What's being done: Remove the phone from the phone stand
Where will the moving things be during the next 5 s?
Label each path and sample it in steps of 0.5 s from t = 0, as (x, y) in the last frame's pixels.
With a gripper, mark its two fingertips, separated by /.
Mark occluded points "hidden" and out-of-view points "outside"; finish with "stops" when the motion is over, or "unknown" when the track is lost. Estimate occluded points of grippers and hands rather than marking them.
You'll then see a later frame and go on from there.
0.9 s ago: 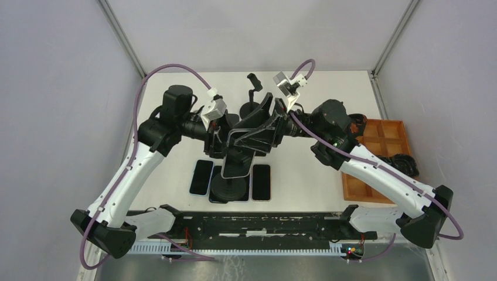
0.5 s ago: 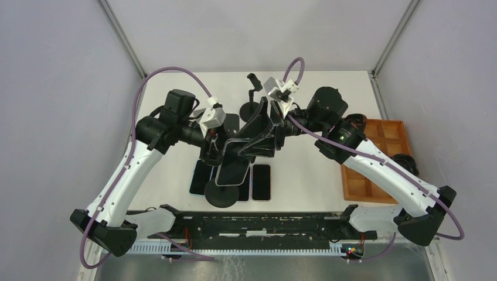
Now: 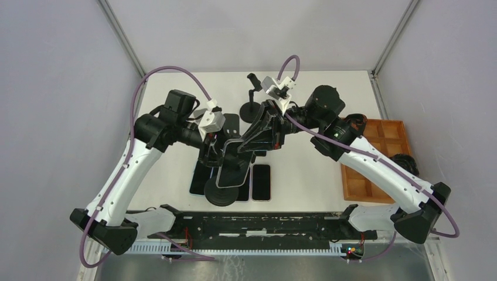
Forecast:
black smartphone: (234, 164) (246, 130) (267, 111) (284, 161) (284, 178) stops
black clamp phone stand with round base: (224, 179) (223, 180) (223, 178) (223, 174) (223, 173) (223, 173) (223, 173) (223, 173) (230, 164) (268, 133) (291, 123)
robot's left gripper: (241, 155)/(237, 167) (234, 163)/(230, 175) (230, 167)/(225, 179) (228, 162)/(223, 176) (228, 162)/(223, 176) (228, 162)/(224, 175) (229, 161)/(225, 175) (229, 161)/(225, 175) (231, 153)/(225, 174) (226, 135)/(225, 165) (220, 122)/(230, 146)
robot's right gripper: (237, 145)/(237, 143) (249, 123)/(248, 121) (277, 88)/(277, 86) (285, 154)/(286, 154) (281, 165)/(283, 165) (279, 146)/(295, 141) (250, 145)/(252, 121) (224, 168)/(223, 149) (226, 156)/(226, 151) (271, 103)/(273, 100) (290, 91)/(294, 89)

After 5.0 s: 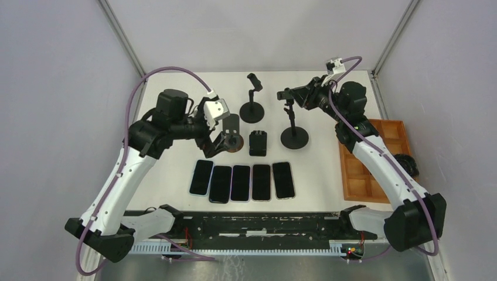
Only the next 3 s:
robot's left gripper: (219, 124)/(230, 146) (204, 118)/(220, 134) (188, 106)/(208, 119) (192, 135)/(209, 142) (189, 128)/(207, 134) (183, 135)/(202, 138) (182, 133)/(201, 136)
robot's right gripper: (291, 89)/(295, 88) (293, 84)/(297, 83) (294, 97)/(313, 92) (341, 124)/(365, 131) (350, 141)/(372, 151) (342, 135)/(365, 140) (340, 135)/(364, 138)

